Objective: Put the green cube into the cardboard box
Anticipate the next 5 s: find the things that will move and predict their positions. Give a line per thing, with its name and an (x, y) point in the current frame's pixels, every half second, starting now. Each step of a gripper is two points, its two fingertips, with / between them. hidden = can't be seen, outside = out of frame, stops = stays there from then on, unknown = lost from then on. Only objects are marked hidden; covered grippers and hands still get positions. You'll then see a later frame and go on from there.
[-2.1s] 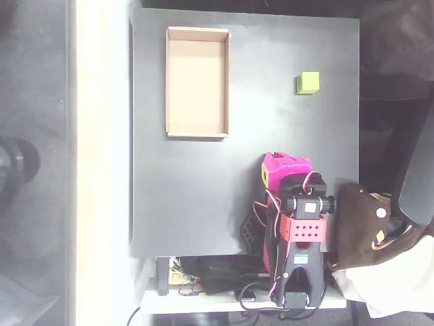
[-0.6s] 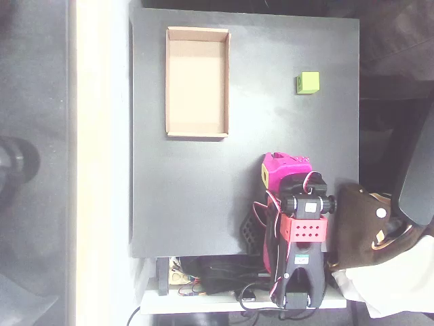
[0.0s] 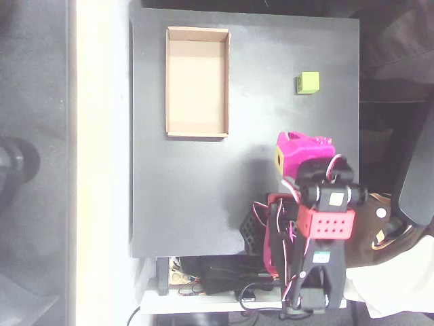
gripper: (285, 133)/(285, 133) (294, 100)/(294, 100) (317, 78)/(318, 78) (322, 72)/(330, 74) (312, 81)/(338, 87) (310, 72)/(335, 78) (301, 76)/(326, 80) (295, 79)/(320, 84) (291, 85)/(315, 88) (291, 86)/(314, 90) (295, 87)/(307, 89)

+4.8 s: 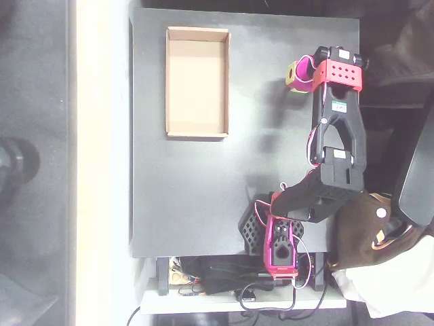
green cube: (302, 81) (304, 81) (321, 54) (300, 31) hidden hidden hidden hidden hidden hidden hidden
gripper: (291, 86)/(305, 88) (296, 85)/(308, 88) (314, 55)/(328, 57) (284, 35)/(301, 34) (213, 52)/(229, 45) (195, 73)/(209, 66) (199, 92)/(211, 85) (197, 87)/(209, 80) (196, 88)/(218, 74) (191, 70)/(216, 56) (210, 37)/(243, 22)

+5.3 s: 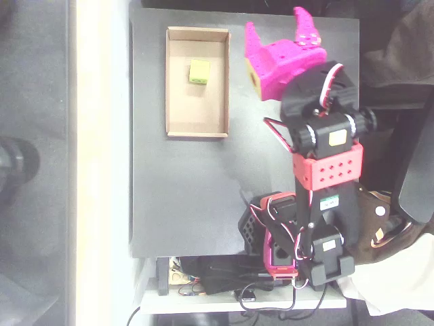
gripper: (254, 21)/(292, 10) (313, 29)/(336, 29) (297, 94)/(307, 94) (281, 128)/(283, 128) (273, 141)/(275, 141) (271, 143)/(274, 143) (270, 152)/(272, 152) stops

